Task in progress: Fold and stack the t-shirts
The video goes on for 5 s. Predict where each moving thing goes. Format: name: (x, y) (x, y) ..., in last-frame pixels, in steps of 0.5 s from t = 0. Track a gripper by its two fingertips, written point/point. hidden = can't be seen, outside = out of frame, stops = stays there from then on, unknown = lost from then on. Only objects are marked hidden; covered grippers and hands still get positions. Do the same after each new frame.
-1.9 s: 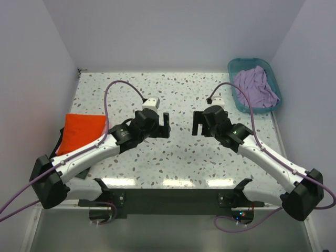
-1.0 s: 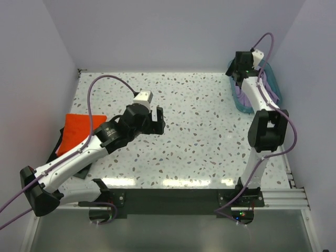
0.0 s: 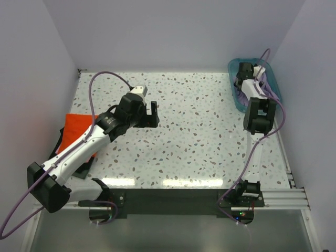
purple t-shirt: (255, 88) (255, 88) (255, 88) (248, 86) (230, 86) (211, 86) (196, 94) (187, 125) (186, 129) (176, 122) (165, 111)
robot's left gripper: (140, 119)/(158, 120) (141, 120)/(159, 121) (145, 118)/(163, 120) (146, 118)/(163, 120) (142, 116)/(160, 118) (128, 123)/(147, 122) (131, 130)/(149, 126) (147, 156)/(162, 156) (161, 154)/(168, 153) (140, 122)/(140, 122) (126, 80)/(126, 80)
robot's right gripper: (242, 87)/(253, 94) (247, 89)/(247, 89) (251, 84)/(251, 84) (257, 71)/(257, 71) (267, 29)/(267, 30) outside (198, 41)/(214, 47) (210, 115)/(226, 119) (213, 137)/(226, 139) (212, 140)/(219, 142) (212, 134)/(212, 134)

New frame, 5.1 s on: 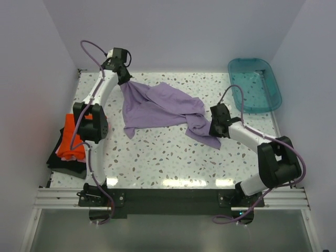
purple t-shirt: (163, 109) (166, 111) stops
robot's left gripper: (126, 81)/(126, 81) (123, 83)/(123, 83) (122, 80)/(122, 80) (119, 82)/(129, 77) (122, 111)/(127, 107) (128, 116)/(134, 114) (127, 111)/(127, 111) (123, 102)/(128, 100) (114, 123)/(126, 117) (124, 133)/(131, 128) (127, 132)/(127, 132)
robot's right gripper: (213, 133)/(213, 134) (231, 125)/(231, 125) (239, 122)/(239, 122) (232, 120)/(240, 125) (169, 121)/(180, 118) (163, 125)/(171, 123) (171, 124)/(171, 124) (171, 127)/(171, 127) (168, 128)/(168, 128) stops

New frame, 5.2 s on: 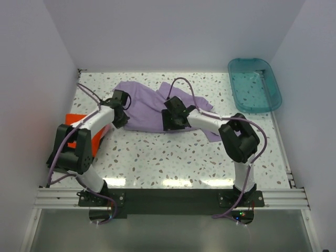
purple t-shirt: (168, 109) (158, 115) (157, 115) (160, 111) (161, 109) (163, 109) (163, 110) (163, 110) (163, 110) (163, 110) (176, 99)
robot's left gripper: (122, 125)/(122, 125) (100, 117)/(100, 117) (102, 117)/(102, 117) (101, 117)/(101, 117) (97, 118)/(97, 118) (97, 118)/(97, 118) (99, 122)/(99, 122) (100, 121)/(100, 121) (100, 121)/(100, 121) (100, 121)/(100, 121) (89, 97)/(89, 97)
robot's right gripper: (165, 129)/(175, 128) (208, 126)/(219, 128) (196, 135)/(206, 136) (209, 119)/(209, 119) (217, 113)/(219, 114) (221, 107)/(223, 107) (215, 89)/(227, 93) (214, 109)/(223, 112) (211, 115)/(217, 117) (216, 113)/(216, 113) (246, 79)/(246, 79)

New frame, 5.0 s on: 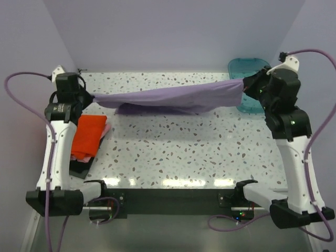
purple t-shirt: (176, 99) (171, 108) (165, 109) (166, 103) (169, 106) (173, 108) stops
robot's left gripper: (88, 97)/(88, 97) (61, 66)/(61, 66) (95, 51)/(95, 51) (91, 29)/(91, 29) (109, 108)/(109, 108) (111, 122)/(111, 122) (112, 133)/(112, 133) (112, 132)/(112, 132) (112, 134)/(112, 134) (110, 137)/(110, 137) (110, 126)/(110, 126)
robot's right gripper: (246, 79)/(246, 79) (281, 63)/(281, 63) (227, 43)/(227, 43) (240, 28)/(240, 28) (227, 109)/(227, 109) (224, 115)/(233, 120) (230, 144)/(234, 146) (228, 144)/(232, 147) (231, 145)/(231, 145) (237, 143)/(237, 143) (232, 129)/(232, 129)

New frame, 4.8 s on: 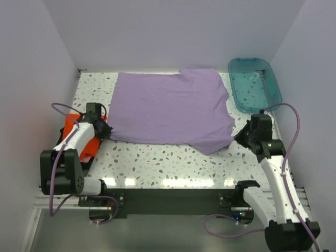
purple t-shirt: (173, 109) (173, 105) (172, 102) (172, 100) stops
robot's left gripper: (109, 135)/(109, 135) (111, 118)/(111, 118) (113, 110)/(113, 110) (114, 105)/(114, 105) (114, 106)/(114, 106) (114, 106)/(114, 106) (113, 106)/(115, 103) (113, 106)/(114, 104) (113, 105)/(114, 105) (112, 105)/(115, 103) (113, 105)/(116, 102)
robot's right gripper: (236, 137)/(236, 137) (230, 114)/(230, 114) (227, 99)/(227, 99) (225, 93)/(225, 93) (229, 91)/(229, 91) (231, 87)/(231, 87) (227, 88)/(227, 88) stops

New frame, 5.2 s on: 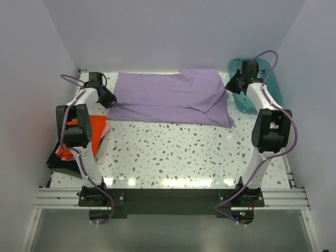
robot's left gripper: (113, 105)/(116, 102) (115, 105)/(115, 105) (113, 105)/(113, 105) (104, 116)/(104, 116) (106, 124)/(106, 124) (108, 119)/(108, 119) (107, 127)/(107, 127) (106, 128)/(106, 128) (110, 120)/(110, 120) (111, 109)/(111, 109) (113, 109)/(113, 109)
robot's right gripper: (226, 87)/(226, 87) (226, 88)/(226, 88) (230, 88)/(230, 88) (235, 99)/(235, 99) (238, 107)/(238, 107) (239, 104)/(239, 104) (242, 117)/(242, 117) (241, 120)/(241, 120) (237, 107)/(237, 107) (235, 103)/(235, 103) (233, 101)/(233, 101)

